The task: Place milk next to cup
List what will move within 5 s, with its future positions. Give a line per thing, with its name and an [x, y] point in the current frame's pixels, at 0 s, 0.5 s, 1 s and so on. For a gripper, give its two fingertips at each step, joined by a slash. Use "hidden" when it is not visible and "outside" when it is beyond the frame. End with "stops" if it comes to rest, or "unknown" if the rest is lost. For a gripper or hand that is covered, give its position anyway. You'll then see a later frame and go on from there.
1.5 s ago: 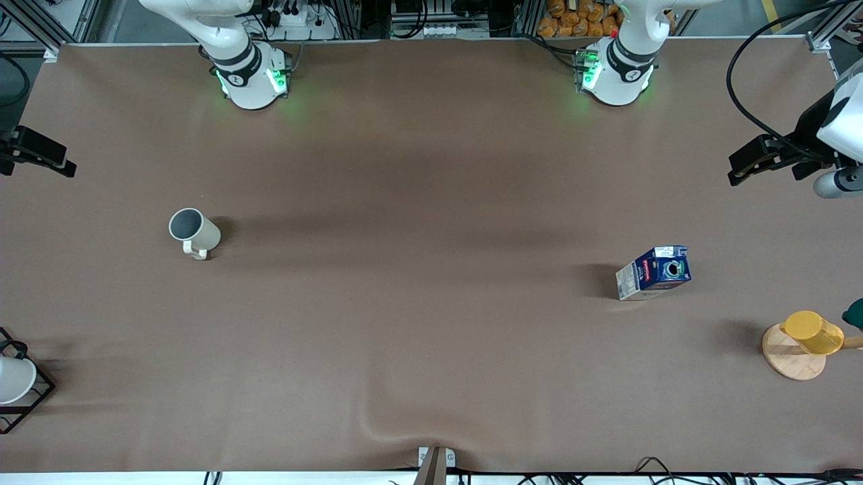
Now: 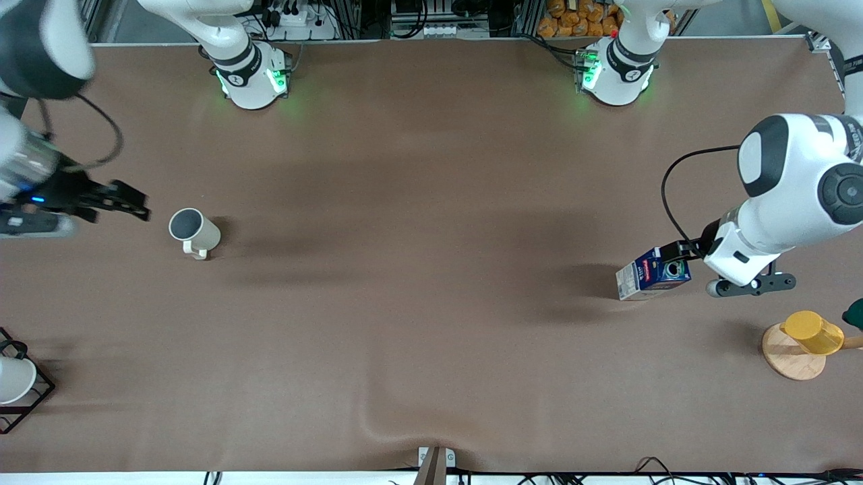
grey mug: [194, 233] [194, 233] [194, 233] [194, 233] [198, 239] [228, 246] [305, 251] [388, 231] [413, 217] stops
blue and white milk carton: [653, 273] [653, 273] [653, 273] [653, 273] [653, 273] [653, 273] [653, 273] [653, 273] [643, 271] [606, 259] [540, 232]
robot's left gripper: [665, 260]/[708, 254] [656, 265]/[697, 260] [652, 266]/[692, 261] [648, 263]/[687, 258] [648, 262]/[685, 257] [649, 262]/[683, 258] [650, 262]/[681, 259] [653, 263]/[679, 260] [649, 259]/[676, 257] [602, 244]/[630, 240] [533, 214]/[560, 209]
robot's right gripper: [94, 216]/[142, 215] [169, 202]/[206, 201] [188, 216]/[222, 219] [201, 225]/[221, 226] [208, 232]/[209, 232] [235, 235]/[237, 235] [318, 244]/[319, 244] [402, 215]/[404, 214] [425, 210]/[428, 209] [416, 208]/[444, 203] [323, 205]/[367, 203]

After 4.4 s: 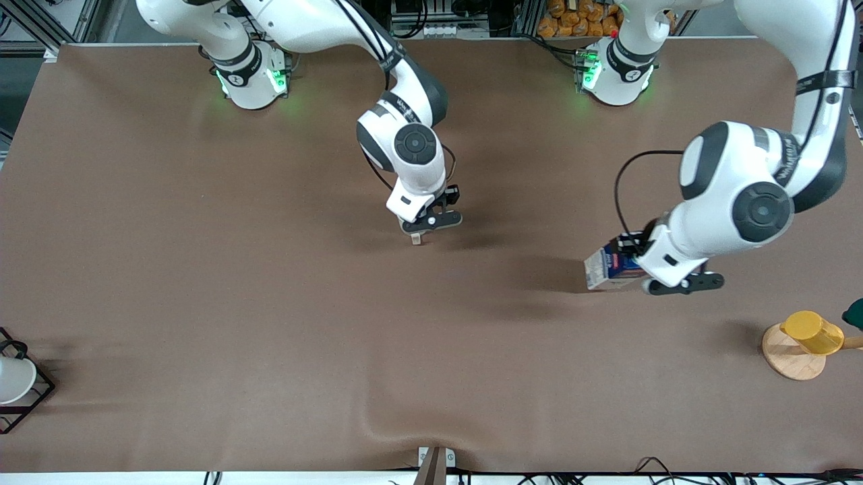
blue and white milk carton: [619, 264] [553, 237] [494, 201] [452, 163] [430, 157] [417, 155] stops
robot's left gripper: [615, 248]/[642, 245] [548, 222]/[576, 217] [478, 178]/[505, 175] [435, 137]/[461, 138] [411, 131]/[436, 130] [400, 138]/[425, 137] [394, 142]/[423, 140] [394, 148]/[431, 145] [416, 151]/[458, 143] [504, 192]/[550, 177] [645, 215]/[696, 204]
robot's right gripper: [419, 211]/[441, 207] [351, 202]/[393, 199] [228, 199]/[275, 202] [96, 167]/[151, 168] [49, 162]/[106, 165] [46, 161]/[104, 164] [40, 156]/[98, 160] stops

